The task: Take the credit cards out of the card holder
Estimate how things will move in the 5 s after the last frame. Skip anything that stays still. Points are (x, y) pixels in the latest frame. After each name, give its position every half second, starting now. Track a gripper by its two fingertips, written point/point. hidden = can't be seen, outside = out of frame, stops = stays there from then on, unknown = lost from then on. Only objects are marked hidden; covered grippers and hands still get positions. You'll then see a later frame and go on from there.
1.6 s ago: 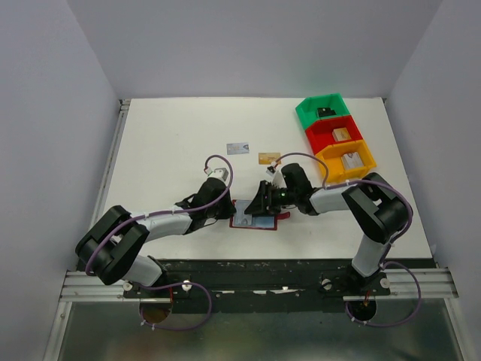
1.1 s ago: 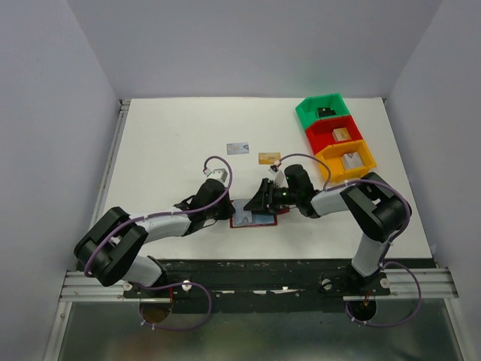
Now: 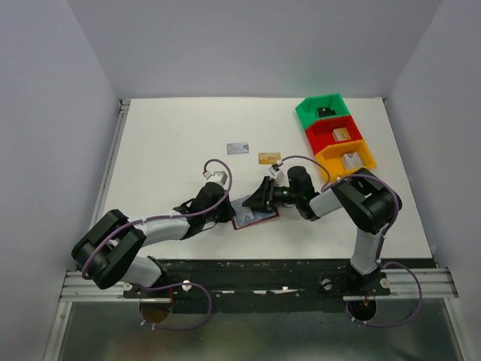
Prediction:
robot's right gripper: (243, 205)/(246, 208) (241, 205)/(245, 208) (241, 210)/(244, 212) (243, 213)/(245, 214) stops

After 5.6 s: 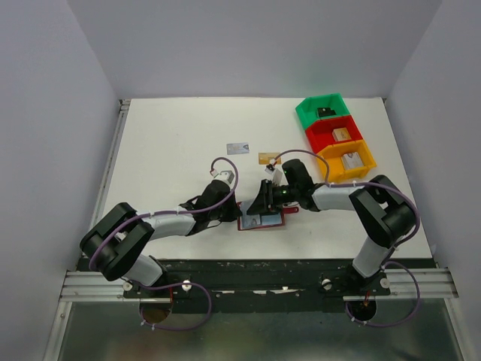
silver credit card: (252, 214) (255, 214) (259, 211) (260, 210) (265, 210) (269, 211) (264, 214) (264, 223) (263, 228) (255, 212) (234, 174)
robot's left gripper: (241, 213)/(241, 213) (241, 213)/(241, 213) (241, 212)/(241, 212) (241, 212)/(241, 212) (240, 213)/(240, 213) (235, 212)/(239, 213) (237, 186)/(252, 196) (249, 204)/(253, 215) (253, 213)/(255, 220) (255, 221)/(255, 221) (228, 172)/(228, 172)
robot's right gripper: (247, 213)/(251, 215) (251, 213)/(255, 215) (256, 210)/(258, 211) (258, 210)/(260, 211) (264, 210)/(264, 210) (273, 210)/(273, 210) (265, 211)/(265, 211) (263, 227)/(263, 227) (263, 229)/(263, 229) (261, 231)/(263, 223) (276, 196)/(294, 187)

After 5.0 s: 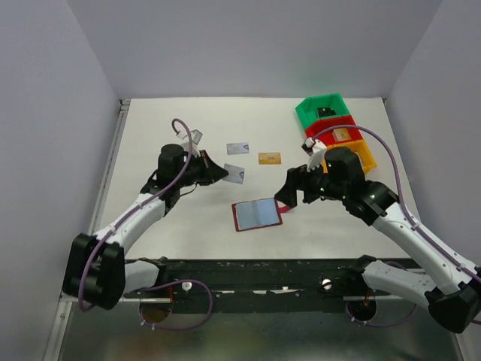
silver credit card: (234, 174) (235, 169) (238, 162) (240, 162) (241, 162) (238, 162) stops
robot's left gripper: (228, 171)/(228, 171) (228, 160)/(228, 160) (233, 158)/(233, 158) (233, 160)/(233, 160) (233, 161)/(235, 159) (224, 161)/(230, 156) (202, 156)/(220, 149) (208, 190)/(225, 185) (228, 203)/(236, 202) (233, 201)/(243, 201) (232, 210)/(242, 210)
robot's right gripper: (276, 196)/(294, 187) (271, 202)/(288, 197) (269, 204)/(287, 198) (268, 203)/(286, 198) (268, 203)/(286, 198) (270, 202)/(289, 197) (279, 195)/(301, 193) (283, 207)/(297, 207) (286, 211)/(291, 211) (285, 212)/(285, 212) (282, 217)/(282, 217)

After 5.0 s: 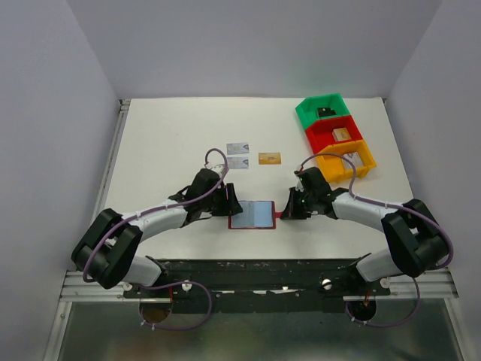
robot's left gripper: (232, 210)/(242, 210) (235, 212)/(244, 212) (242, 214)/(251, 215) (246, 209)/(255, 211) (258, 202)/(267, 205) (254, 204)/(264, 207) (254, 203)/(265, 207) (258, 208)/(269, 212) (258, 209)/(269, 214) (259, 209)/(271, 214) (256, 207)/(266, 210)

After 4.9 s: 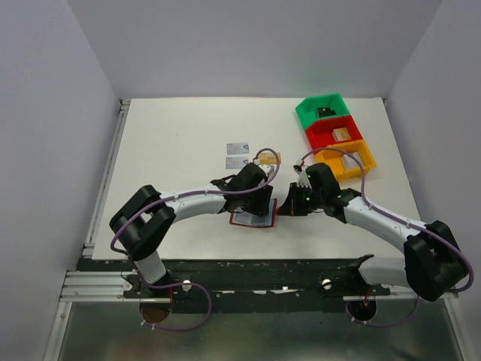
red card holder: (253, 212) (254, 208) (258, 208) (262, 210) (265, 211) stops
black credit card: (260, 211) hidden (252, 205) (253, 208) (254, 210) stops
robot's left gripper: (257, 208)/(267, 212) (251, 203)/(261, 207) (243, 199)/(252, 201) (236, 205)/(243, 206) (243, 194)/(246, 195) (249, 198)/(249, 198) (249, 202)/(249, 202) (246, 203)/(246, 203) (251, 201)/(251, 201) stops
robot's right gripper: (279, 213)/(279, 213) (279, 212)/(279, 212) (283, 214)/(283, 214) (284, 211)/(294, 211) (280, 199)/(283, 199) (263, 205)/(265, 206) (262, 211)/(264, 212) (261, 208)/(266, 210) stops

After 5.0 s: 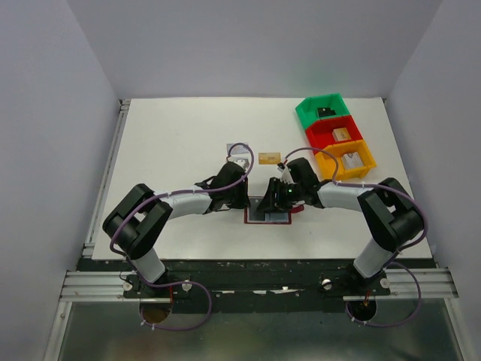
robot's right gripper: (259, 208)/(266, 211) (259, 207)/(269, 210) (258, 208)/(266, 210) (257, 208)/(264, 211) (258, 206)/(263, 209) (257, 207)/(262, 210) (256, 206)/(261, 210) (254, 207)/(259, 210) (252, 207)/(256, 211) (251, 208)/(255, 212) (255, 211)/(259, 213)

